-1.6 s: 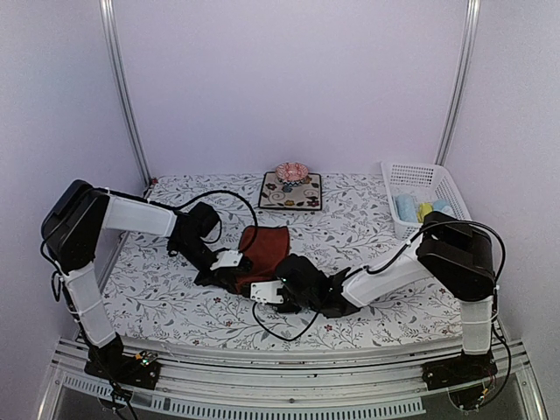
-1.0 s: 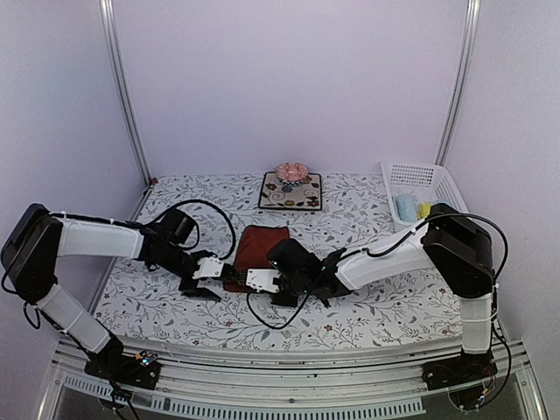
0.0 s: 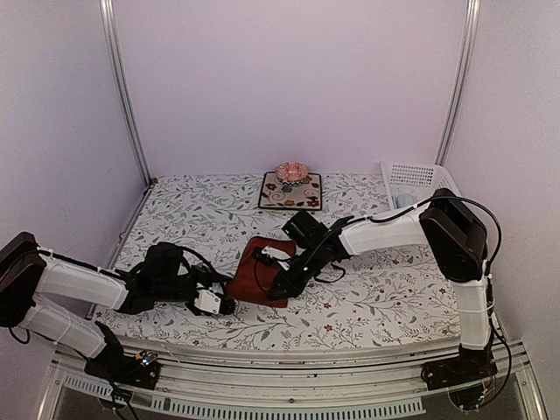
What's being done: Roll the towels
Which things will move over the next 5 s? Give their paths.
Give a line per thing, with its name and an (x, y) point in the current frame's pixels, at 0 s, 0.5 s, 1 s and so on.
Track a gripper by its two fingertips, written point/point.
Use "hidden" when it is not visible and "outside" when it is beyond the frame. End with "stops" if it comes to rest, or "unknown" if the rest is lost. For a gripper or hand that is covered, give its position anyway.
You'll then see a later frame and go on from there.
robot's left gripper: (233, 280)/(229, 302) (238, 287)/(234, 306) (239, 292)/(239, 294) (240, 289)/(240, 291) (240, 295)/(240, 297) (242, 291)/(241, 292) (241, 289)/(240, 290) (240, 291)/(240, 292) (234, 267)/(228, 284) (227, 281)/(221, 304) (238, 274)/(235, 297)
robot's right gripper: (271, 298)/(271, 296) (270, 297)/(271, 295) (270, 297)/(272, 295) (272, 299)/(279, 289) (288, 299)/(296, 276) (278, 309)/(281, 277) (271, 308)/(271, 278) (269, 290)/(270, 283) (268, 295)/(269, 292) stops

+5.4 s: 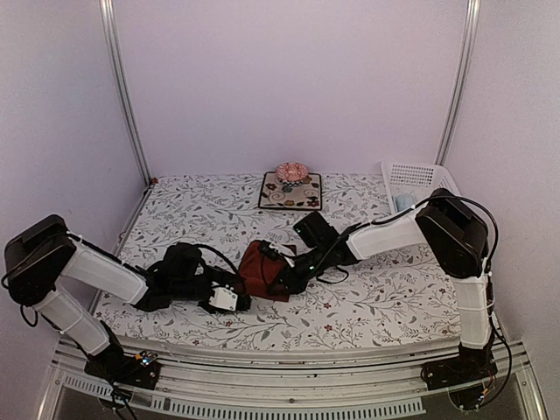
dark red towel: (267, 271) (269, 270) (271, 270) (271, 270) (266, 273) (265, 274) (265, 273) (260, 272) (257, 275) stops
robot's left gripper: (244, 280)/(240, 300) (245, 288)/(244, 291) (251, 287)/(250, 290) (251, 288)/(250, 291) (247, 291)/(246, 293) (247, 294)/(246, 296) (246, 293)/(243, 298) (238, 282)/(230, 301) (229, 277)/(224, 303) (235, 272)/(233, 301) (242, 281)/(239, 307)
robot's right gripper: (269, 294)/(270, 292) (268, 295)/(270, 291) (278, 296)/(284, 283) (281, 307)/(287, 279) (276, 308)/(279, 277) (274, 305)/(275, 279) (272, 299)/(272, 288) (267, 295)/(268, 288) (261, 297)/(263, 291) stops

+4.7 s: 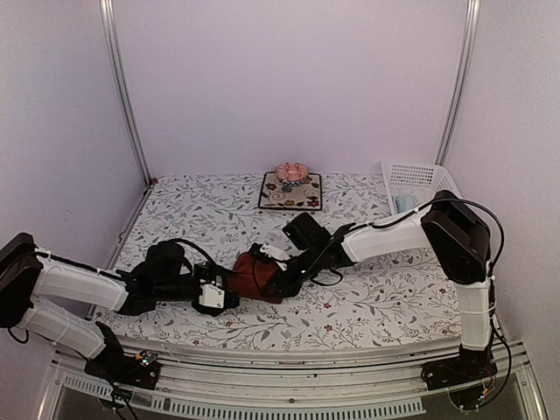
robot's left gripper: (239, 274)/(236, 302) (245, 278)/(243, 299) (249, 285)/(248, 288) (254, 288)/(253, 290) (256, 285)/(255, 288) (256, 284)/(255, 286) (256, 284)/(255, 286) (254, 280)/(251, 288) (237, 258)/(232, 280) (241, 276)/(236, 302) (248, 276)/(244, 298)
robot's right gripper: (264, 296)/(266, 293) (264, 296)/(266, 292) (264, 297)/(268, 290) (287, 295)/(296, 276) (287, 321)/(291, 291) (275, 308)/(278, 278) (272, 293)/(273, 276) (271, 286)/(271, 282) (268, 286)/(269, 282) (265, 291)/(266, 288) (267, 290)/(268, 287)

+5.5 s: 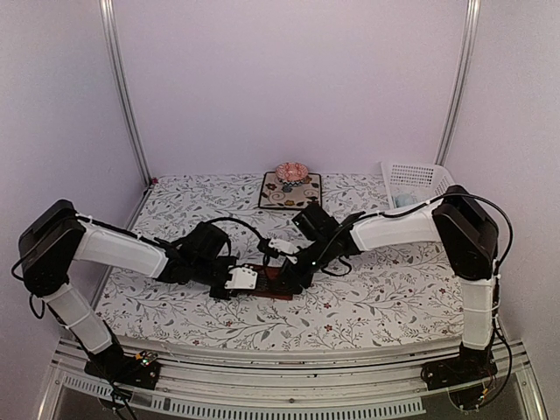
dark red towel: (267, 282) (277, 275) (286, 269) (287, 272) (288, 271) (287, 270) (282, 268) (277, 267) (276, 266) (274, 265) (286, 255)
robot's left gripper: (251, 284)/(250, 289) (265, 277)/(266, 282) (274, 274)/(275, 278) (279, 278)/(280, 280) (278, 277)/(280, 278) (275, 276)/(277, 276) (271, 276)/(272, 275) (267, 274)/(267, 272) (266, 274)/(267, 272) (267, 274)/(268, 271) (253, 265)/(256, 258)
robot's right gripper: (274, 292)/(280, 278) (311, 266)/(335, 251) (303, 262)/(328, 263) (290, 263)/(312, 270) (290, 273)/(309, 284) (287, 272)/(301, 287) (277, 264)/(290, 280) (272, 264)/(283, 277) (270, 262)/(280, 273) (269, 261)/(276, 268) (280, 255)/(284, 259)

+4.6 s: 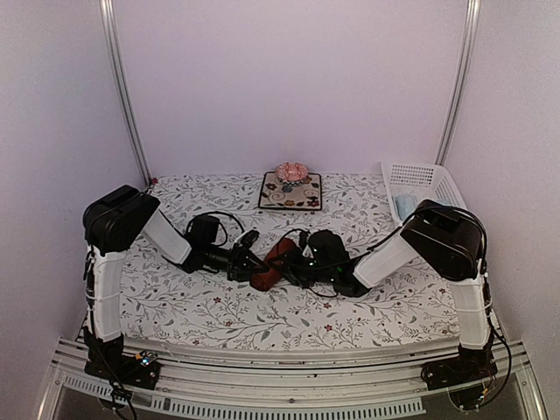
dark red towel: (274, 264) (294, 246) (338, 179) (403, 158) (413, 172) (403, 190) (393, 189) (383, 185) (389, 175) (386, 195) (386, 202)
white plastic basket: (425, 201) (425, 201) (425, 201) (425, 201) (425, 201) (425, 203) (415, 204) (403, 206) stops
light blue rolled towel: (406, 208) (406, 208) (406, 208) (406, 208) (406, 208) (406, 210) (395, 212) (381, 214) stops
yellow rolled towel: hidden (426, 213) (426, 213) (426, 213) (426, 213) (426, 213) (416, 215) (403, 218) stops
blue patterned rolled towel: (444, 213) hidden (444, 213) (444, 213) (444, 213) (444, 213) (434, 216) (423, 219) stops
robot's left gripper: (266, 275)/(268, 270) (240, 243)/(243, 237) (231, 242)/(234, 236) (226, 235)/(230, 233) (225, 236)/(230, 235) (225, 236)/(230, 236) (225, 236)/(230, 236) (225, 238)/(231, 237) (226, 238)/(231, 237) (227, 242)/(232, 239) (228, 244)/(231, 241)
robot's right gripper: (271, 262)/(275, 267) (289, 247)/(293, 250) (335, 176)/(342, 179) (405, 155)/(413, 158) (410, 175)/(417, 176) (398, 192)/(405, 192) (376, 197)/(382, 197) (375, 188)/(381, 188) (385, 172)/(390, 174) (384, 194)/(385, 199) (384, 201)/(386, 206)

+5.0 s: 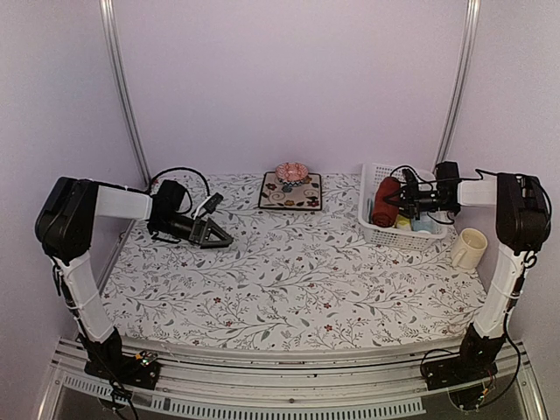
dark red towel: (386, 202) (386, 205) (388, 208) (389, 209) (382, 201) (374, 193) (369, 188) (374, 201) (376, 207) stops
robot's right gripper: (384, 200)/(385, 205) (384, 200)/(386, 206) (385, 205)/(388, 211) (387, 211)/(392, 219) (382, 203)/(384, 208) (372, 181)/(373, 185) (369, 186)/(369, 191) (371, 200)/(373, 205) (372, 209)/(376, 216) (364, 206)/(377, 221) (363, 202)/(379, 216)

